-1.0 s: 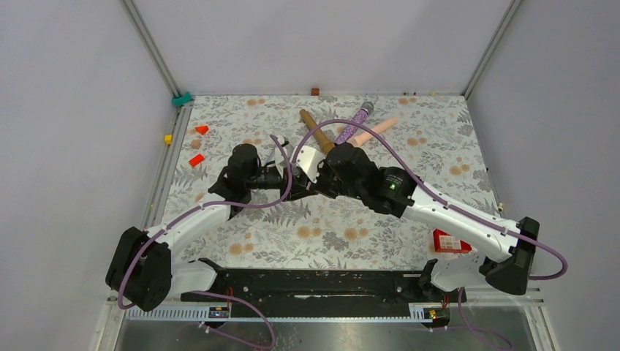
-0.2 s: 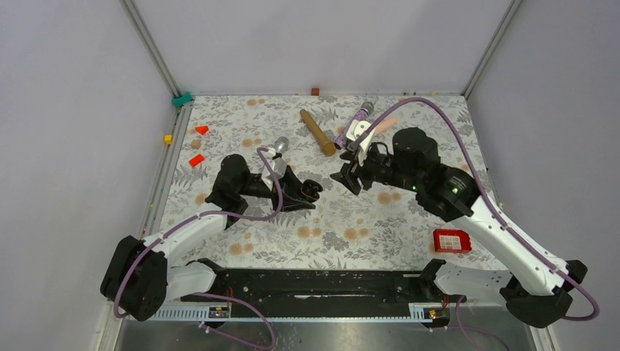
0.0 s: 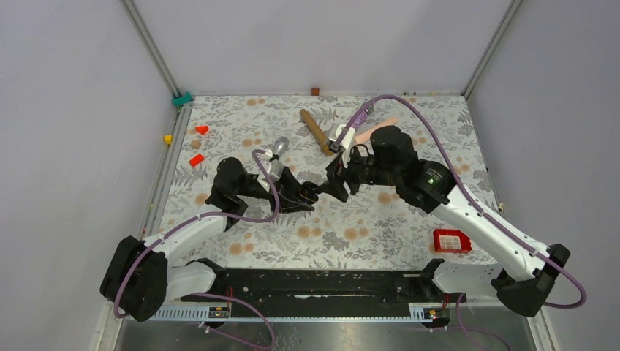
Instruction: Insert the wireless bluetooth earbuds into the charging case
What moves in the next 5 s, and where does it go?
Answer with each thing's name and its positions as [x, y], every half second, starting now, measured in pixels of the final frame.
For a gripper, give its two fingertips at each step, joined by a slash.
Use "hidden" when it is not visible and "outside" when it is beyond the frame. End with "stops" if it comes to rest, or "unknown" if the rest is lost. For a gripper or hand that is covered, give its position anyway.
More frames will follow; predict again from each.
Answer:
robot's right gripper: [318, 187]/[326, 169] [310, 197]/[317, 175] [308, 195]/[316, 174] [311, 191]/[321, 168] [320, 178]/[337, 153] [320, 177]/[337, 155] [316, 187]/[331, 163] [315, 189]/[328, 165] [319, 193]/[329, 167] [319, 205]/[321, 182] [313, 204]/[314, 188]

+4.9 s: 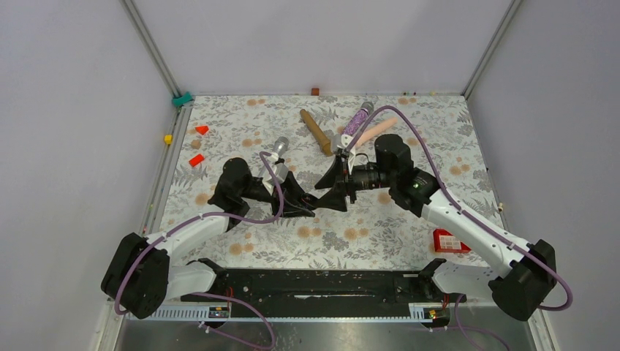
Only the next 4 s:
black earbud charging case: [309, 201] [310, 201] [311, 199] [347, 184] [389, 190] [395, 193] stops
robot's left gripper: [318, 207]/[316, 213] [318, 207]/[316, 213] [321, 195]/[314, 223] [298, 166]/[304, 193] [262, 154]/[274, 183] [254, 170]/[268, 198] [251, 170]/[266, 196] [237, 165]/[257, 187] [177, 162]/[216, 172]
robot's right gripper: [314, 204]/[315, 187] [310, 205]/[310, 199] [313, 205]/[313, 199] [343, 180]/[345, 174] [395, 201]/[397, 196] [398, 207]/[400, 202] [397, 203]/[407, 184] [416, 172]/[441, 155] [422, 186]/[457, 173]

